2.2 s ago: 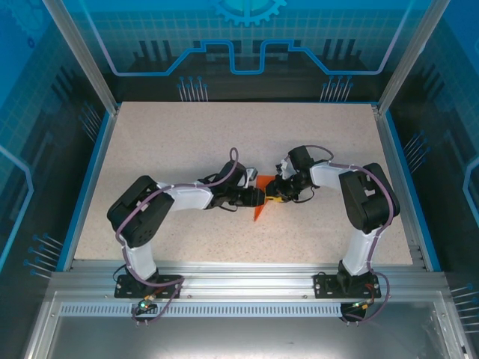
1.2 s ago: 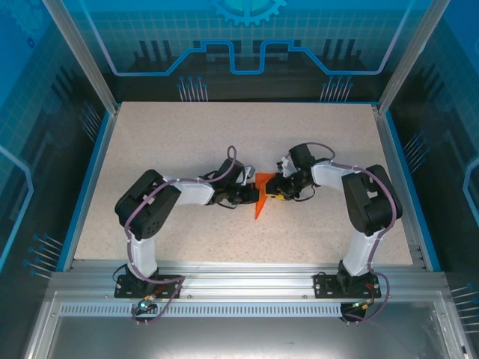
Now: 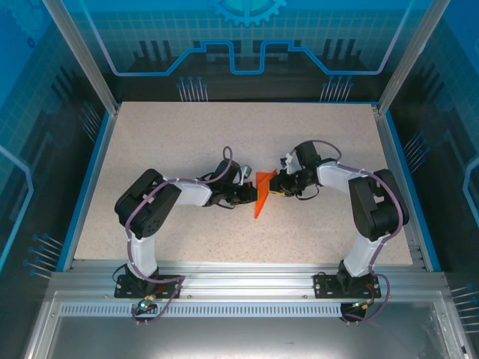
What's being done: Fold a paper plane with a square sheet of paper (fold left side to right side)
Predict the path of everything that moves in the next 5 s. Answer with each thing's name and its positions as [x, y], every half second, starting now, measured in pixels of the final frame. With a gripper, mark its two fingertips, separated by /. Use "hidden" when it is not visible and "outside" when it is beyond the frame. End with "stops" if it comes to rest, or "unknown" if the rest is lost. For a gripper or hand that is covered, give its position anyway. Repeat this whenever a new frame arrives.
robot's left gripper: [257, 197]/[257, 197] [257, 198]/[257, 198] [257, 198]/[258, 198] [258, 198]/[258, 198] [250, 199]/[256, 198] [262, 201]/[266, 201] [262, 208]/[266, 207] [263, 212]/[267, 212] [260, 203]/[266, 202] [261, 206]/[266, 204] [265, 210]/[271, 210]

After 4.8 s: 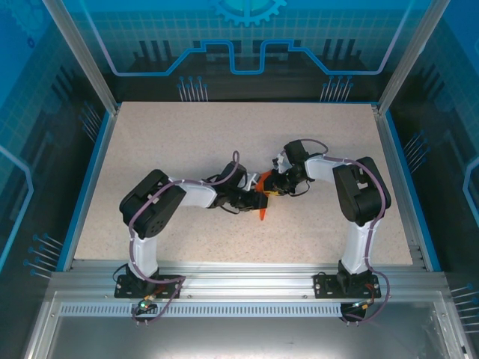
robot's left gripper: [263, 207]/[268, 206] [267, 212]/[273, 212] [267, 213]/[273, 213] [268, 213]/[274, 213] [268, 213]/[274, 213] [269, 214]/[274, 215] [269, 214]/[274, 215] [269, 217]/[274, 219] [268, 225]/[274, 227] [266, 233]/[272, 235] [268, 220]/[273, 222]
robot's right gripper: [264, 191]/[267, 192] [264, 191]/[267, 193] [265, 192]/[267, 193] [267, 188]/[270, 189] [277, 165]/[280, 166] [278, 172]/[280, 174] [267, 187]/[268, 188] stops

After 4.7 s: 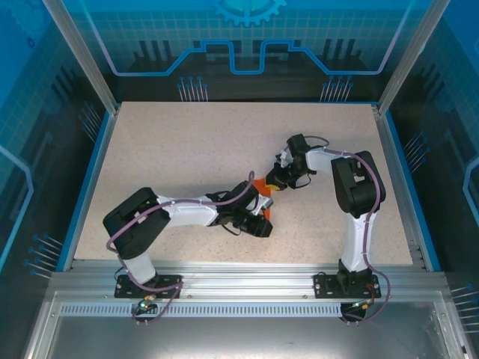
robot's left gripper: [265, 232]/[270, 234] [273, 217]/[279, 218] [270, 221]/[276, 222] [269, 230]/[274, 232] [261, 218]/[266, 219] [268, 214]/[274, 215] stops
robot's right gripper: [266, 186]/[267, 187] [266, 186]/[267, 187] [266, 187]/[267, 187] [266, 187]/[267, 188] [267, 188]/[268, 189] [266, 187]/[268, 188] [267, 181]/[268, 181] [267, 191]/[268, 191] [267, 189]/[268, 189] [267, 184]/[268, 185] [269, 176]/[270, 177]

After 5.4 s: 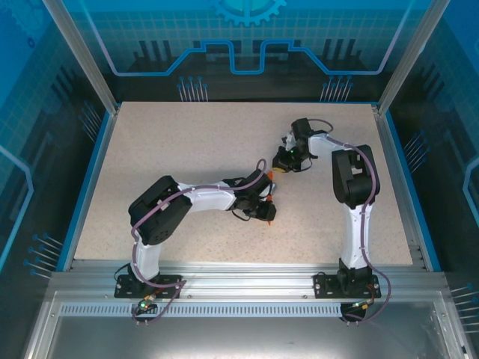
robot's left gripper: [267, 217]/[272, 218] [267, 217]/[272, 218] [267, 217]/[272, 218] [267, 217]/[272, 218] [263, 204]/[274, 205] [272, 195]/[281, 195] [254, 193]/[265, 193] [217, 193]/[238, 192] [199, 191]/[226, 188] [195, 190]/[221, 187] [192, 191]/[219, 188]
robot's right gripper: [273, 168]/[274, 169] [277, 166]/[278, 167] [266, 180]/[267, 181] [269, 172]/[270, 172] [275, 157]/[279, 159] [291, 178]/[296, 180] [281, 189]/[290, 191] [273, 201]/[276, 201] [266, 188]/[266, 188] [282, 192]/[293, 193] [271, 205]/[284, 204]

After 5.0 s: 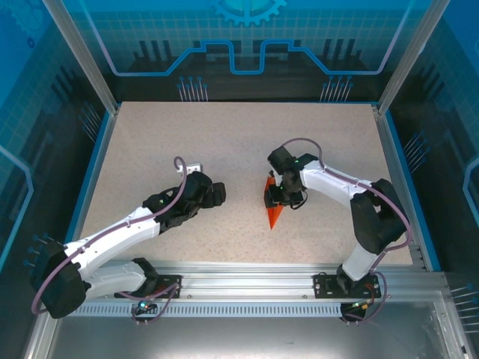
orange folded paper: [274, 200] [271, 190] [268, 180] [266, 172] [266, 166] [266, 159] stops
robot's left gripper: [192, 191]/[218, 188] [191, 193]/[218, 190] [190, 194]/[217, 191] [189, 195]/[215, 192] [188, 196]/[215, 193] [187, 197]/[214, 194] [187, 198]/[214, 195] [173, 187]/[200, 180] [142, 173]/[169, 164] [140, 177]/[166, 171] [151, 169]/[176, 166]
robot's right gripper: [270, 206]/[284, 205] [269, 208]/[280, 207] [272, 206]/[273, 206] [268, 167]/[268, 167] [265, 169]/[269, 168] [264, 169]/[270, 168] [262, 165]/[272, 163] [284, 159]/[310, 155] [314, 169]/[340, 169] [312, 171]/[338, 170] [310, 170]/[335, 167]

